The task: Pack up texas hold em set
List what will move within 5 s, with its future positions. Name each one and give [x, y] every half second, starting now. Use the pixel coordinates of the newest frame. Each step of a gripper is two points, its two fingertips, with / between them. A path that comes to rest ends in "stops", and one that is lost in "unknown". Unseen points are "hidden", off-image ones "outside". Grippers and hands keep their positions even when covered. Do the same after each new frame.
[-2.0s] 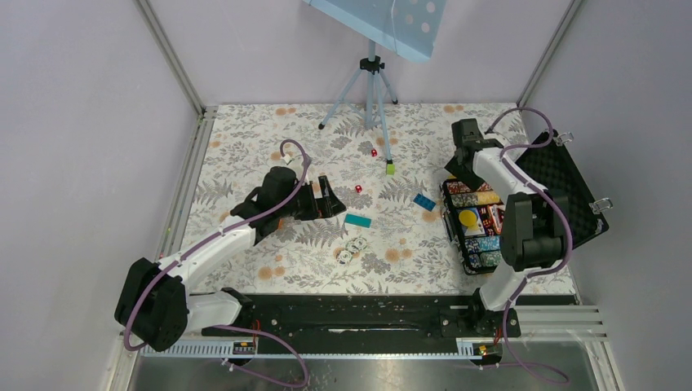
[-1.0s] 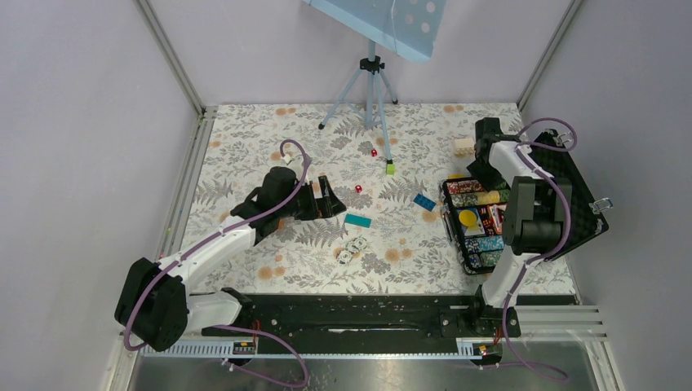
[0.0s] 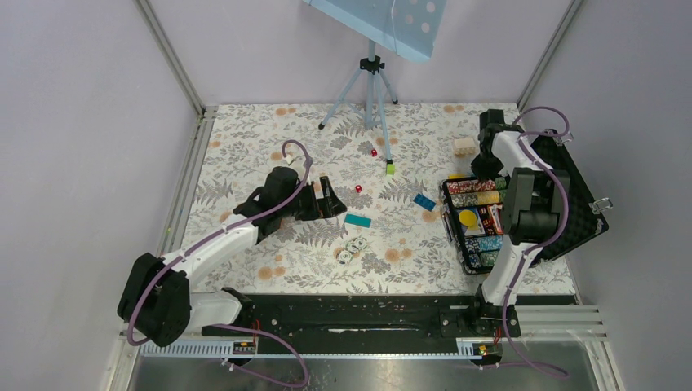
robot's left gripper: [322, 210]/[346, 208] [324, 207]/[348, 204] [341, 175]/[364, 174] [346, 181]/[368, 181] [360, 171]/[383, 173] [396, 150]/[417, 153] [429, 166]/[447, 169] [400, 178]/[415, 175] [378, 133]/[391, 133] [371, 141]/[384, 140] [368, 143]/[380, 142]
robot's right gripper: [480, 181]/[482, 182] [473, 168]/[483, 175] [502, 143]/[519, 157] [532, 123]/[555, 141] [510, 162]/[532, 180] [491, 220]/[509, 243] [483, 243]/[498, 269] [440, 226]/[462, 236] [423, 218]/[447, 218] stops

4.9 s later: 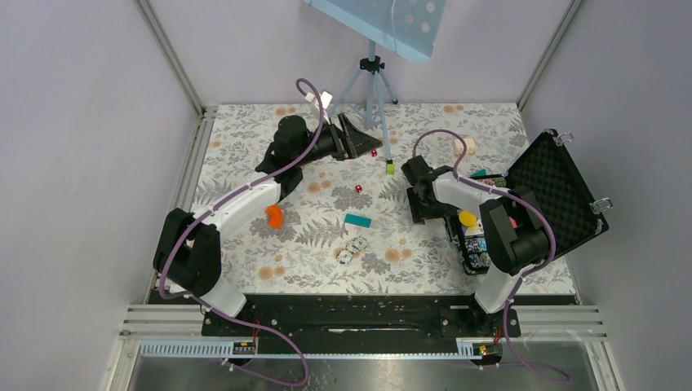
robot's left gripper: [368, 143]/[381, 142] [365, 149]/[377, 147] [363, 152]/[375, 149] [360, 152]/[372, 150] [360, 157]/[370, 155] stops
robot's right gripper: [425, 222]/[449, 217] [421, 223]/[449, 216] [420, 217]/[449, 211] [418, 226]/[449, 231] [430, 238]/[458, 250] [429, 235]/[456, 247] [425, 228]/[453, 238] [419, 225]/[449, 233] [406, 212]/[436, 215] [415, 220]/[443, 220] [415, 222]/[442, 222]

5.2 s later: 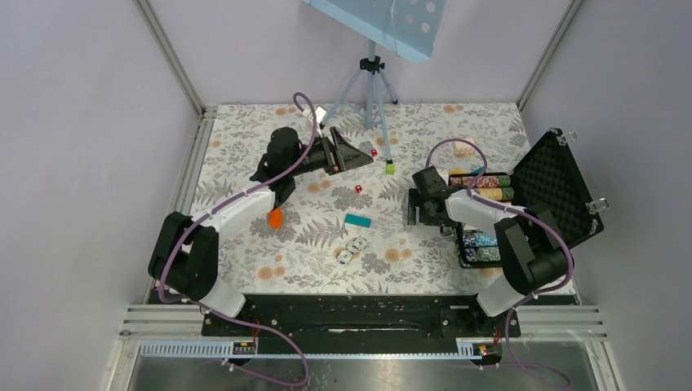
black poker chip case: [524, 199] [524, 199] [505, 199] [486, 199] [467, 200] [441, 201] [435, 202] [434, 202] [435, 193] stops
teal block: [358, 220] [358, 220] [358, 220] [358, 220] [358, 220] [340, 230] stops
robot's left gripper: [363, 162]/[372, 158] [364, 162]/[373, 158] [364, 162]/[373, 158] [351, 158]/[361, 154] [313, 153]/[326, 150] [296, 161]/[309, 156] [294, 164]/[307, 158] [294, 164]/[307, 158] [293, 165]/[306, 159] [292, 166]/[305, 159] [279, 169]/[297, 157]
robot's right gripper: [416, 222]/[443, 223] [421, 224]/[438, 224] [426, 222]/[428, 222] [411, 231]/[412, 231] [390, 249]/[392, 247] [384, 266]/[385, 264] [389, 270]/[389, 268] [391, 270]/[391, 268] [398, 257]/[399, 256] [393, 242]/[403, 226] [378, 206]/[400, 186]

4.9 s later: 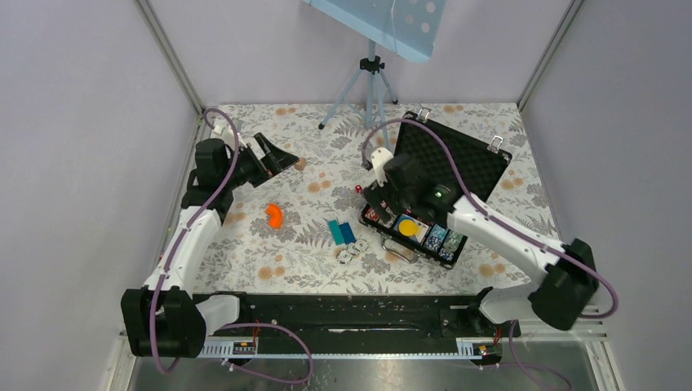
light blue music stand: [373, 63] [373, 63] [373, 63] [377, 63] [384, 64] [385, 64] [386, 64] [394, 66] [406, 63] stops
robot's left gripper: [279, 169]/[297, 157] [266, 172]/[288, 161] stops
robot's right gripper: [379, 207]/[400, 187] [348, 167]/[370, 152] [364, 165]/[382, 153] [363, 163]/[381, 154] [368, 156]/[386, 151] [367, 156]/[382, 153] [364, 158]/[381, 157] [368, 151]/[384, 153] [370, 143]/[382, 147] [370, 150]/[384, 154] [364, 147]/[380, 151]

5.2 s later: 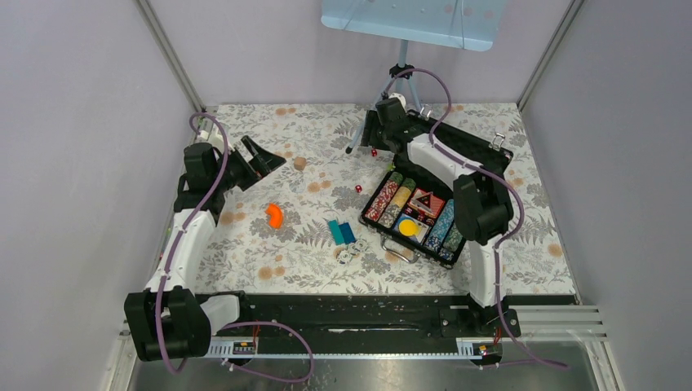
robot's left gripper: [266, 172]/[284, 159] [311, 161]/[334, 154] [357, 150]/[378, 147] [356, 144]/[377, 141] [346, 149]/[367, 149] [355, 139]/[375, 138] [350, 149]/[370, 146] [341, 125]/[364, 123] [337, 145]/[360, 142] [375, 140]/[393, 140] [365, 142]/[385, 140]
robot's right gripper: [363, 140]/[380, 142] [393, 128]/[412, 130] [434, 162]/[456, 165] [434, 167]/[456, 170] [430, 171]/[453, 174] [431, 171]/[453, 174] [430, 175]/[453, 178] [429, 177]/[451, 180] stops

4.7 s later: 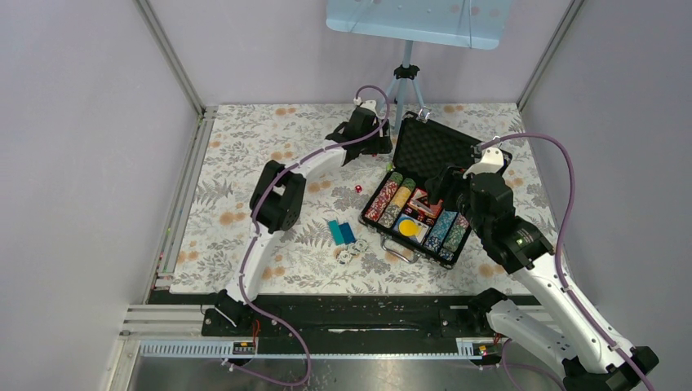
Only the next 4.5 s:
red die: [374, 152] [374, 152] [374, 152] [374, 152] [374, 152] [374, 152] [374, 152] [372, 154] [364, 162] hidden
robot's left gripper: [371, 146]/[390, 145] [365, 142]/[384, 141] [360, 152]/[377, 147] [365, 152]/[379, 148] [366, 153]/[377, 149] [368, 154]/[376, 151] [369, 153]/[374, 151] [369, 153]/[374, 151] [360, 161]/[365, 159] [347, 174]/[352, 173]

